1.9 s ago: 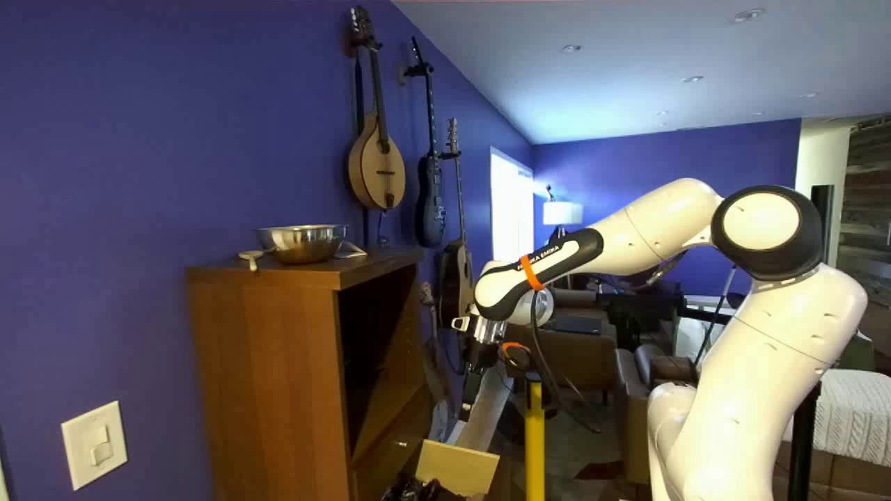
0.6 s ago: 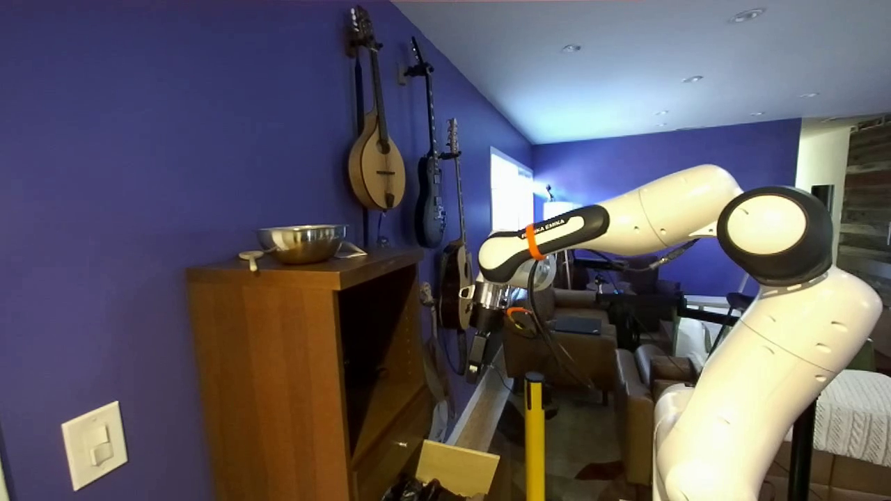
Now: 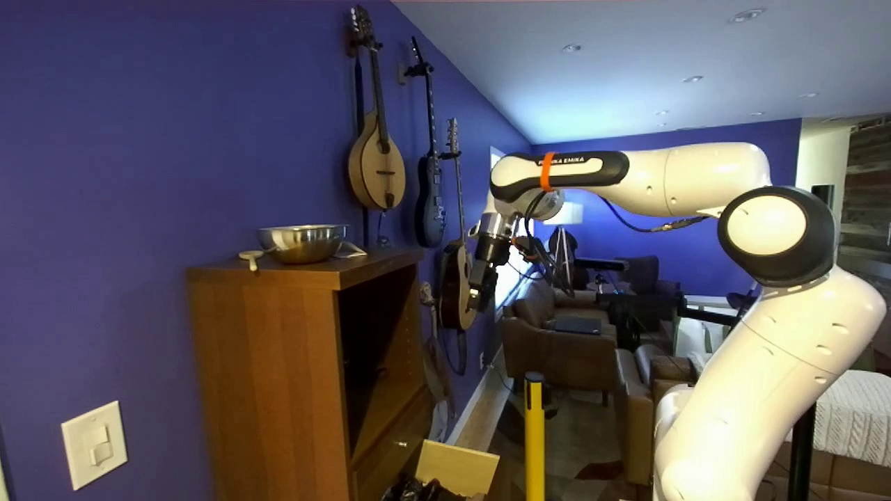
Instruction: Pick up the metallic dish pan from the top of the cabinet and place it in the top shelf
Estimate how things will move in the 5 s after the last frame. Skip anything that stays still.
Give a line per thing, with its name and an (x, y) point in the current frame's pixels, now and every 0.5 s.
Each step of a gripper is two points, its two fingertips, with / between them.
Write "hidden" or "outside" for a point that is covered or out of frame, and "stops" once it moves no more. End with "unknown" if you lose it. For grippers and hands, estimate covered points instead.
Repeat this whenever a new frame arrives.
gripper: (484, 313)/(474, 309) (453, 272)/(435, 259) (446, 269)/(428, 256) (448, 265)/(426, 250) (444, 242)/(410, 225) (385, 227)/(349, 205) (360, 233)/(325, 210) (361, 237)/(326, 214) (366, 241)/(331, 220) (357, 244)/(334, 231) (349, 240)/(345, 238)

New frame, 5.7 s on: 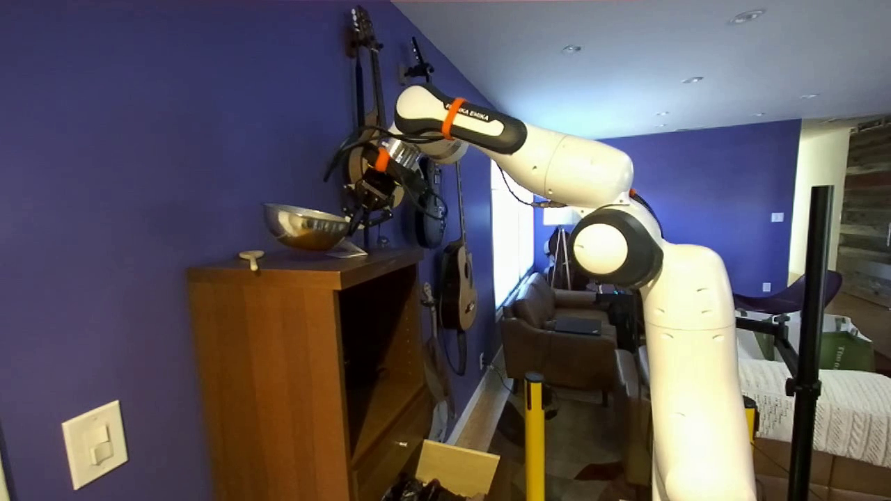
metal bowl: (306, 228) (329, 209) (374, 228) (406, 277) (422, 335) (420, 371) (418, 371) (406, 378) (386, 379) (373, 381) (366, 385)
gripper: (353, 235)/(350, 234) (371, 217)/(368, 216) (414, 230)/(412, 229) (450, 272)/(448, 271) (464, 323)/(462, 322) (466, 357)/(463, 357) (465, 357)/(463, 357) (452, 370)/(449, 370) (427, 376)/(424, 375) (412, 379)/(410, 378) (405, 384)/(403, 383)

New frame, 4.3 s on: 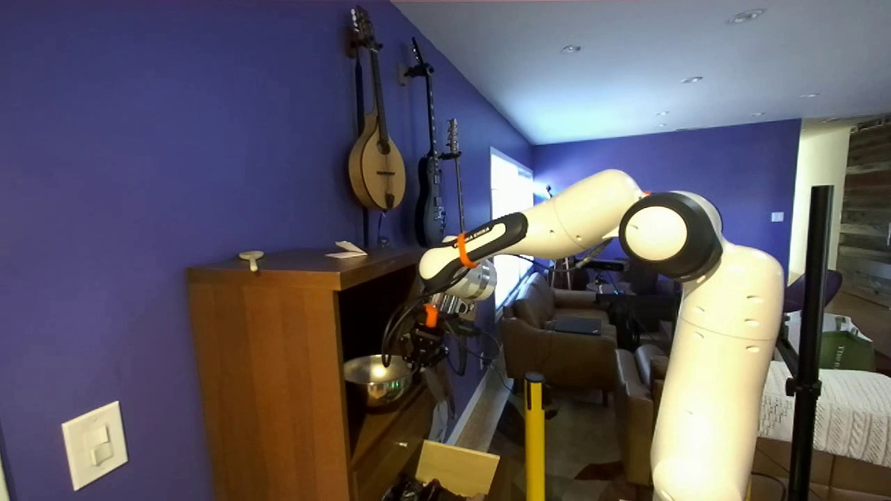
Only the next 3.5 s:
gripper: (416, 377)/(414, 376) (406, 382)/(403, 381) (406, 387)/(404, 387) (409, 383)/(393, 379) (415, 379)/(384, 369) (435, 366)/(407, 349) (461, 345)/(439, 326) (491, 330)/(470, 314)

